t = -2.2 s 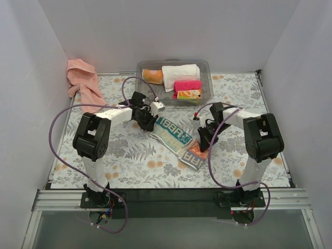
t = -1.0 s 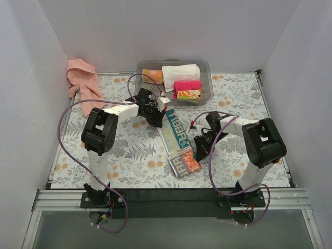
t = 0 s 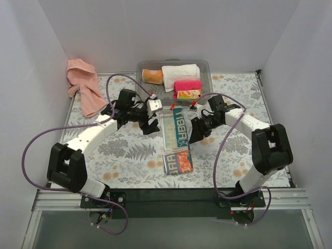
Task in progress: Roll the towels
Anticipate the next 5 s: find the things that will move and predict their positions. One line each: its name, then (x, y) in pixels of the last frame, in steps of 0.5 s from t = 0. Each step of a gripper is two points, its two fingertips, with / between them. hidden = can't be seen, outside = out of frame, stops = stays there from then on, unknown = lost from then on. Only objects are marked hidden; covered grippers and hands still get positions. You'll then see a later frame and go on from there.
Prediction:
robot's left gripper: (157, 116)/(160, 130) (154, 134)/(154, 149) (159, 143)/(157, 159) (169, 165)/(165, 175) (175, 169)/(172, 177) (176, 170)/(174, 174) (173, 168)/(173, 169) (173, 161)/(172, 163) (173, 159)/(172, 160) (170, 167)/(168, 174) (172, 169)/(169, 178)
robot's right gripper: (189, 142)/(192, 140) (185, 149)/(187, 147) (187, 147)/(188, 146) (188, 151)/(190, 150) (184, 149)/(185, 148) (184, 161)/(185, 160) (191, 126)/(199, 118) (194, 143)/(200, 131) (192, 148)/(196, 137) (182, 156)/(184, 153) (176, 160)/(178, 156)

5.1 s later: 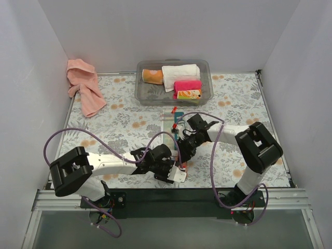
robot's left gripper: (172, 169)/(170, 178) (173, 170)/(172, 172) (173, 167)/(172, 169) (173, 165)/(173, 167) (173, 160)/(173, 163) (174, 159)/(174, 162) (174, 158)/(173, 161) (168, 153)/(168, 160) (172, 156)/(169, 169) (172, 159)/(171, 162) (173, 159)/(173, 161)
robot's right gripper: (177, 163)/(179, 161) (177, 164)/(179, 162) (176, 150)/(179, 145) (178, 153)/(180, 151) (177, 152)/(181, 148) (183, 152)/(185, 148) (181, 160)/(184, 156) (180, 161)/(181, 160) (179, 160)/(179, 160) (179, 160)/(179, 160) (192, 142)/(196, 136)

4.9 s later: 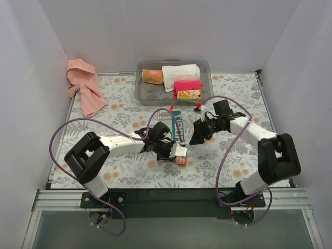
robot's left gripper: (173, 159)/(173, 161) (174, 159)/(173, 161) (172, 161)/(172, 162) (170, 159)/(170, 161) (153, 144)/(154, 150) (155, 154)/(154, 165) (165, 154)/(163, 163) (166, 158)/(165, 161) (165, 156)/(165, 158) (164, 155)/(164, 156) (164, 155)/(164, 155)
robot's right gripper: (189, 143)/(193, 139) (188, 154)/(191, 144) (176, 166)/(176, 156) (175, 162)/(175, 161) (175, 162)/(175, 161) (170, 158)/(170, 158) (170, 158)/(170, 158) (173, 153)/(175, 153) (184, 146)/(189, 145) (184, 148)/(187, 140) (173, 159)/(173, 144)

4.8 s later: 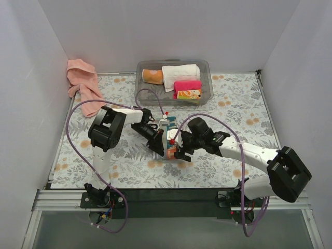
teal and orange lettered towel: (166, 139) (166, 139) (166, 142) (167, 145) (169, 145) stops
robot's left gripper: (164, 155)/(164, 156) (163, 155)/(163, 155) (156, 148)/(156, 152) (147, 142)/(147, 153) (165, 156)/(161, 167) (168, 161)/(167, 164) (169, 161)/(169, 164) (169, 158)/(168, 160) (168, 157)/(168, 159) (151, 137)/(153, 144) (158, 145)/(157, 161)
robot's right gripper: (176, 157)/(176, 142) (171, 158)/(170, 153) (171, 159)/(171, 158) (171, 161)/(171, 160) (172, 162)/(172, 162) (177, 155)/(178, 152) (189, 145)/(191, 137) (182, 158)/(182, 145) (176, 159)/(176, 158) (176, 160)/(176, 158) (174, 158)/(174, 157)

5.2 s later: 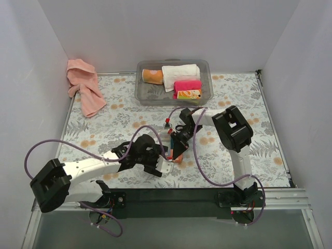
teal and orange lettered towel: (169, 148) (169, 148) (169, 149) (169, 149) (168, 150) (168, 152) (168, 155) (168, 157) (170, 160) (172, 159) (172, 155)
robot's left gripper: (164, 151)/(160, 167) (168, 155)/(167, 160) (168, 157)/(167, 161) (167, 154)/(166, 156) (166, 154)/(166, 155) (164, 152)/(164, 154) (148, 132)/(149, 143) (160, 151)/(157, 167) (166, 158)/(164, 164) (166, 157)/(165, 161) (167, 155)/(167, 157)
robot's right gripper: (173, 159)/(173, 158) (173, 161)/(174, 160) (186, 138)/(190, 135) (189, 145)/(192, 137) (175, 159)/(174, 145) (171, 154)/(171, 153) (172, 157)/(172, 156) (171, 159)/(171, 159) (173, 161)/(173, 161) (184, 142)/(186, 138) (188, 147)/(189, 138)

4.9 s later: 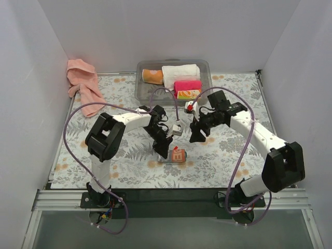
teal and orange lettered towel: (172, 156) (171, 155) (169, 154) (169, 152) (169, 151) (170, 154) (168, 159) (169, 117) (163, 84) (162, 87) (161, 90)
robot's left gripper: (167, 156)/(167, 158) (167, 155)/(167, 156) (166, 153)/(165, 155) (142, 126)/(146, 144) (161, 143)/(158, 163) (171, 145)/(167, 159) (170, 152)/(167, 160) (165, 141)/(165, 148) (162, 84)/(167, 87) (159, 89)/(165, 88) (167, 95)/(172, 93)
robot's right gripper: (189, 141)/(191, 132) (178, 159)/(178, 146) (174, 155)/(174, 153) (172, 153)/(172, 151) (171, 152)/(171, 151) (172, 155)/(172, 155) (176, 153)/(177, 150) (201, 122)/(206, 116) (207, 123)/(213, 117) (207, 125)/(213, 121) (208, 127)/(214, 123)

